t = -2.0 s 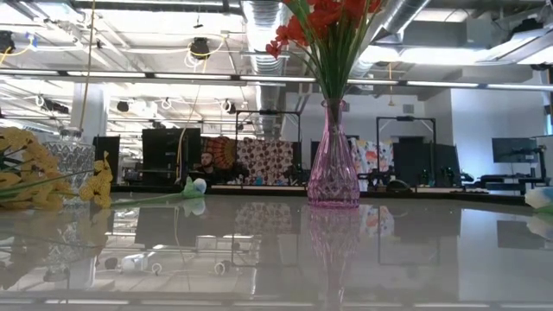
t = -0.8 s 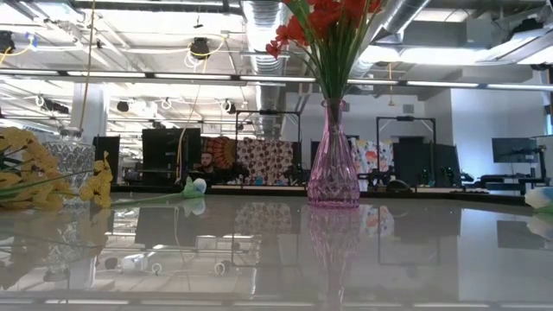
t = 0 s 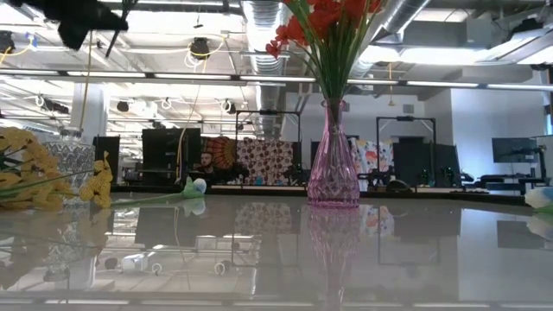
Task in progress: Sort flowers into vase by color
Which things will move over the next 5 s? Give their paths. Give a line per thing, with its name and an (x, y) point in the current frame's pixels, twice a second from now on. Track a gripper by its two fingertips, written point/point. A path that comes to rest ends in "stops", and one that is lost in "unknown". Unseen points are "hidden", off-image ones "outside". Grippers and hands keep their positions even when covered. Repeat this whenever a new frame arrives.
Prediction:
robot's left gripper: (128, 28)/(128, 28) (123, 64)/(123, 64) (121, 83)/(121, 83) outside outside outside outside outside outside outside outside

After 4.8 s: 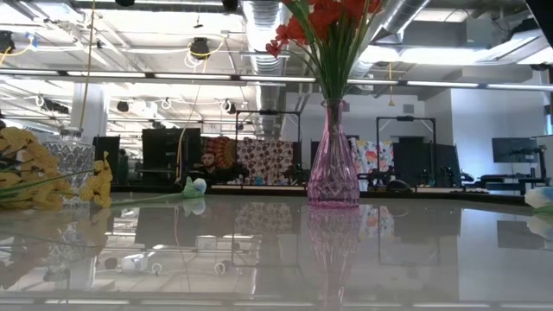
yellow flower bouquet: hidden (92, 30) (114, 34) (121, 39) (116, 48) (108, 58) (102, 66) stops
robot's left gripper: outside outside (122, 44)/(122, 44) (124, 53)/(124, 53) (126, 61)/(126, 61) (116, 79)/(116, 75) (59, 87)/(58, 69) outside outside outside outside

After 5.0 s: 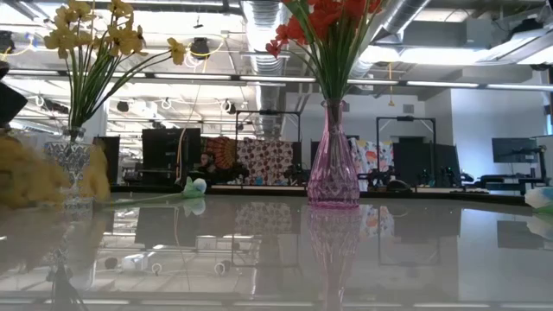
yellow flower bouquet: (39, 171) (35, 173) (131, 39) hidden hidden (105, 29) (103, 24) (109, 37) (111, 54) (115, 57) (119, 60)
robot's left gripper: outside outside outside outside outside (123, 36)/(123, 36) (118, 9)/(118, 9) (100, 39)/(100, 39) (114, 66)/(114, 66) (116, 63)/(116, 63) (119, 79)/(119, 79)

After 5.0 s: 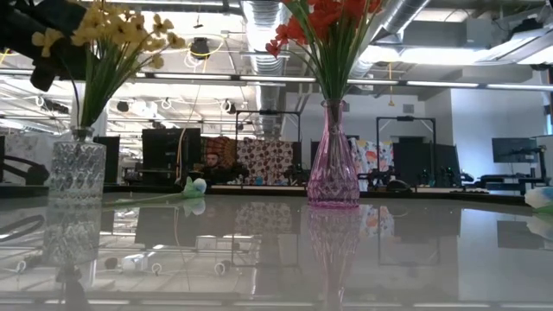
yellow flower bouquet: (105, 67) (83, 59) (55, 53) stops
yellow flower bouquet: (119, 60) (114, 64) (126, 55) (130, 45) (128, 43) (121, 35) (120, 30) (127, 24) (111, 12) (82, 10) hidden
clear cut-glass vase: (78, 168) (35, 161) (27, 165) stops
robot's left gripper: (119, 79)/(119, 79) (116, 84)/(116, 81) (117, 69)/(117, 69) (121, 49)/(121, 49) (119, 54)/(119, 54) (110, 37)/(110, 37) (102, 33)/(100, 30) (92, 11)/outside (90, 5)/outside outside outside
robot's right gripper: outside outside outside outside outside outside/(171, 8) outside outside outside outside outside

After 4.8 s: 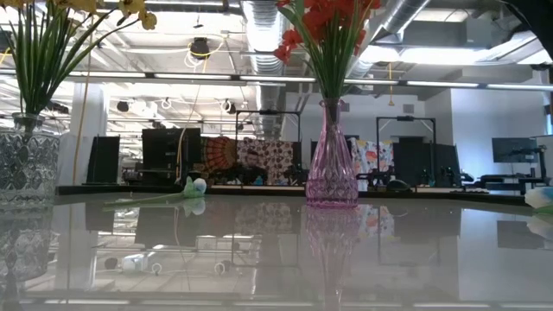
yellow flower bouquet: hidden hidden hidden hidden hidden (99, 13) (113, 22) (125, 29) hidden hidden hidden
robot's left gripper: outside outside outside outside outside outside (110, 29)/(110, 29) (120, 34)/(120, 34) outside outside outside

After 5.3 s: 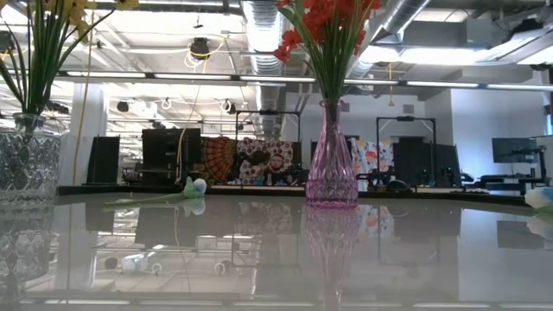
yellow flower bouquet: (45, 52) (45, 52) (45, 52) (45, 52) (45, 52) (48, 53) (60, 56) (79, 63) (86, 64) stops
yellow flower bouquet: hidden hidden hidden hidden hidden hidden (109, 20) (103, 26) (99, 26) stops
clear cut-glass vase: (25, 165) (25, 165) (25, 165) (25, 165) (25, 165) (26, 165) (33, 166) (44, 168) stops
robot's left gripper: outside outside outside outside outside outside (100, 17)/(100, 17) (98, 43)/(98, 43) outside outside outside
robot's right gripper: outside outside outside outside outside (3, 131)/(3, 131) (48, 135)/(48, 135) (59, 104)/(60, 105) (41, 36)/(42, 37) outside outside

